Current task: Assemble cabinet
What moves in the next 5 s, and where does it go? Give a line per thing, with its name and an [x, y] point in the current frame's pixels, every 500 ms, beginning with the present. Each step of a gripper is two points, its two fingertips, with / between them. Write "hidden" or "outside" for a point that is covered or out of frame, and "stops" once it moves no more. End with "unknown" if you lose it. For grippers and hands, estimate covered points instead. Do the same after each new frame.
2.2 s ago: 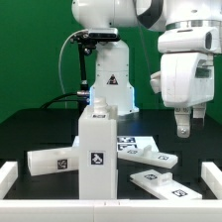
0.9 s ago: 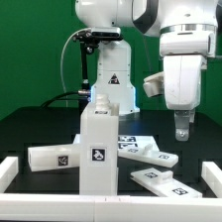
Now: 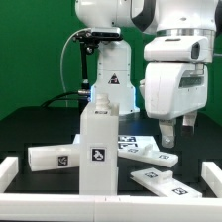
gripper: [171, 145]/[186, 136] [171, 143]/[194, 136] [167, 142]/[203, 136] [162, 148]/[212, 145] [172, 146]/[216, 150] [168, 151]/[206, 157] [159, 168]/[194, 178] [164, 174]/[188, 181] [174, 177]/[177, 178] [175, 177]/[177, 177] [174, 173]/[180, 175]

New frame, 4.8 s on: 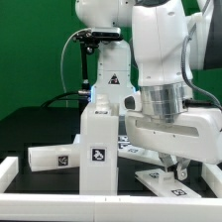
white cabinet door with handle: [167, 186] [166, 186] [166, 186] [166, 185] [166, 184] [174, 160] [188, 151] [193, 143] [199, 137] [197, 140] [192, 150]
gripper: [175, 176]/[177, 177] [169, 171]/[186, 178] [151, 170]/[179, 183] [152, 172]/[178, 184] [161, 176]/[170, 179] [175, 149]/[177, 150] [188, 143]/[190, 143] [192, 135]/[194, 136] [199, 130]/[201, 131] [197, 133]/[199, 134] [193, 141]/[195, 141]

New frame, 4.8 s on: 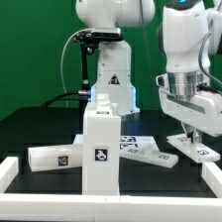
white cabinet door with handle: [193, 147] [191, 153] stops
gripper: [193, 140]/[195, 141] [189, 139]/[197, 143] [173, 126]/[200, 136] [161, 124]/[192, 133] [163, 118]/[197, 127] [166, 110]/[207, 118] [161, 104]/[202, 111] [166, 101]/[211, 107] [171, 102]/[215, 105] [168, 105]/[211, 107] [170, 109]/[204, 105]

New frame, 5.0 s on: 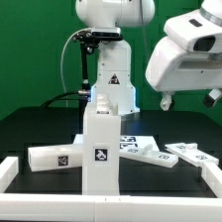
white cabinet body: [101, 148] [101, 148] [101, 148] [101, 148] [101, 148] [101, 148] [101, 148] [100, 148] [96, 148] stops
gripper: [170, 109]/[204, 105] [174, 124]/[184, 111] [176, 130]/[174, 112] [147, 142]/[143, 125] [141, 148]/[134, 130] [142, 149]/[134, 130] [127, 148]/[120, 126] [124, 148]/[118, 126] [104, 144]/[100, 122] stops

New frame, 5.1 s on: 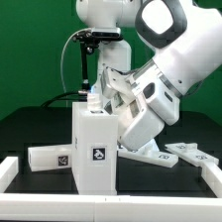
gripper: [103, 145]/[100, 123] [98, 146]/[99, 120] [104, 149]/[100, 123] [121, 149]/[103, 134] [108, 141]/[89, 129] [109, 141]/[90, 129] [111, 139]/[91, 127] [120, 141]/[101, 130] [122, 141]/[104, 130] [107, 139]/[88, 125] [102, 141]/[84, 126]

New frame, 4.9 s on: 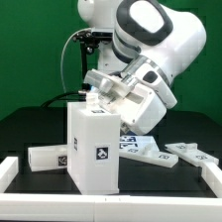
white cabinet body: [94, 147] [88, 147] [85, 147] [87, 147] [94, 143] [98, 135] [86, 131] [78, 131] [75, 134] [84, 139] [90, 143]
gripper: [105, 140]/[86, 126] [93, 141]/[75, 126] [92, 140]/[79, 129] [86, 135]/[84, 133] [96, 133]/[94, 132] [110, 116]/[110, 115] [100, 112]/[100, 111] [92, 104]/[94, 103] [102, 110]/[105, 108] [108, 115]/[111, 113] [119, 124]/[123, 123]

